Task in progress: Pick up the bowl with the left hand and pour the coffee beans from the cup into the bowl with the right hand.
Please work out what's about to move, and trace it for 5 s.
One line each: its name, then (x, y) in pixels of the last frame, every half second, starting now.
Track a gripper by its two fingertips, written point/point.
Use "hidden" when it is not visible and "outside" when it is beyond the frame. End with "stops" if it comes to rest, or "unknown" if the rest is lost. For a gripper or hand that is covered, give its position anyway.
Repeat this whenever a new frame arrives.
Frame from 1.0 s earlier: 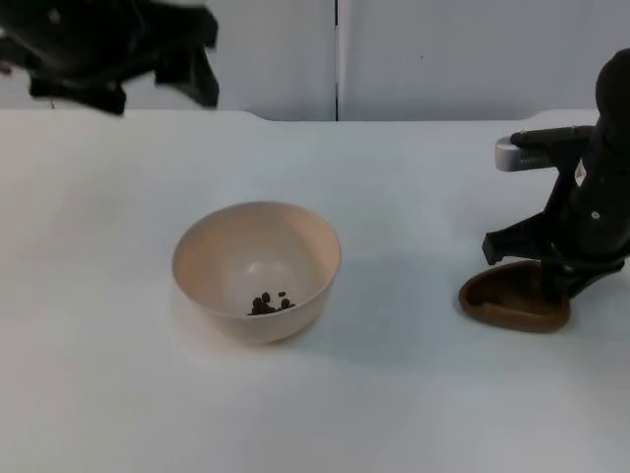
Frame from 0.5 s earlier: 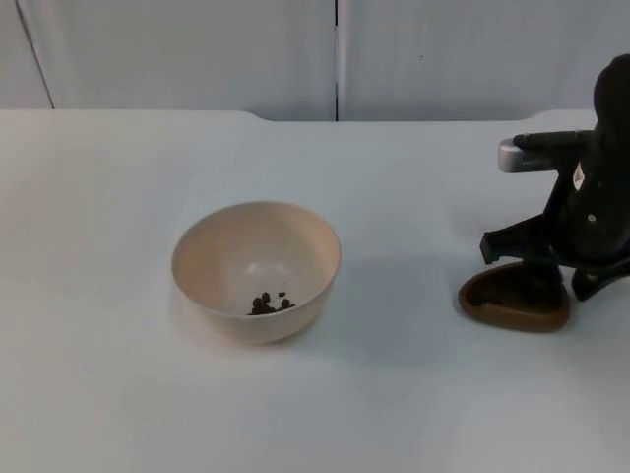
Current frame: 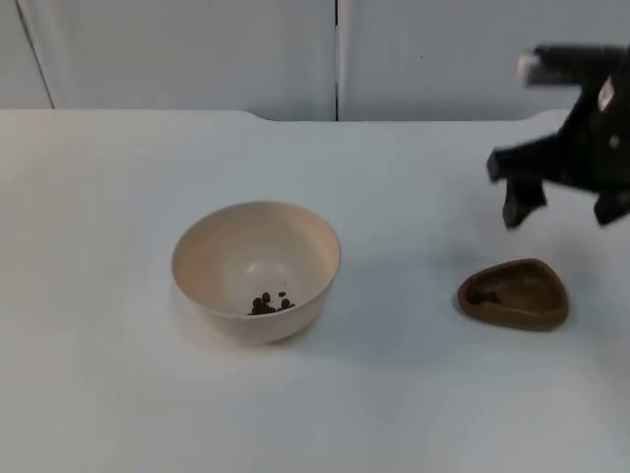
robot's right gripper: (519, 214)/(587, 214) (570, 23)/outside outside outside outside outside outside outside outside outside outside

